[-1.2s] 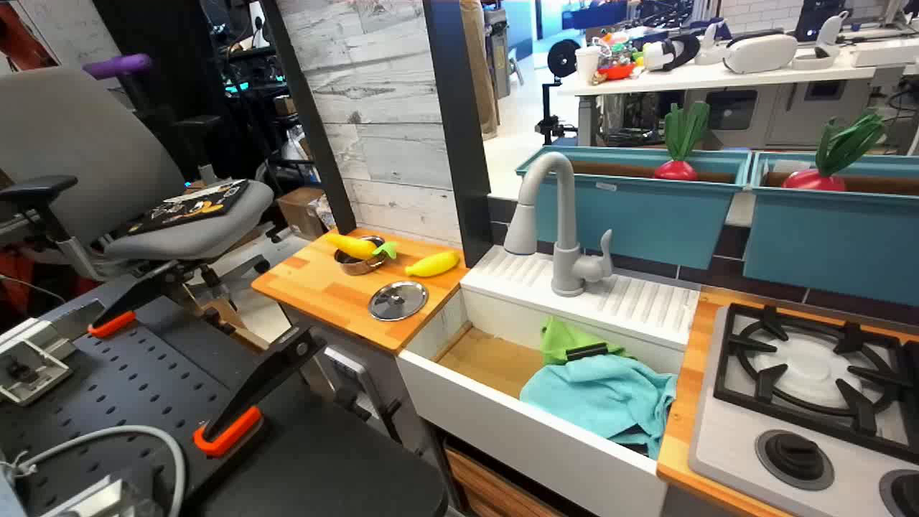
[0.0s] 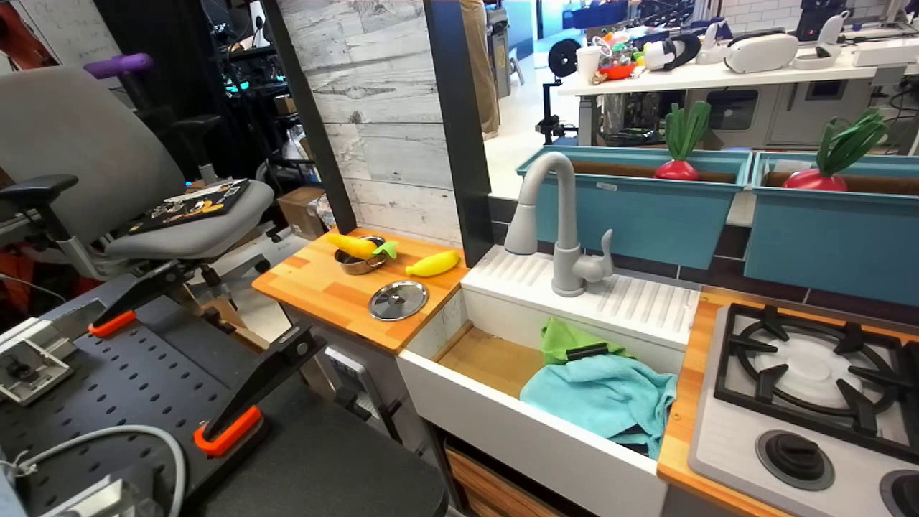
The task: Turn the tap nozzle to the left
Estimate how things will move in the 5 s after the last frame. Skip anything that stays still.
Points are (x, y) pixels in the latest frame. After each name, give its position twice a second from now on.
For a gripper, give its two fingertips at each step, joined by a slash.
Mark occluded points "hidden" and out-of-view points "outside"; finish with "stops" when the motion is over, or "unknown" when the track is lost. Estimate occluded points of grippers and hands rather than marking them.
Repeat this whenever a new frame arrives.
black robot gripper: outside outside (416, 61)/(472, 68) (477, 127)/(538, 147) (488, 153)/(537, 172) (498, 179)/(535, 197) (508, 203)/(531, 218) (503, 200)/(521, 215) (498, 197)/(511, 211) (477, 151)/(484, 161) (480, 131)/(490, 141)

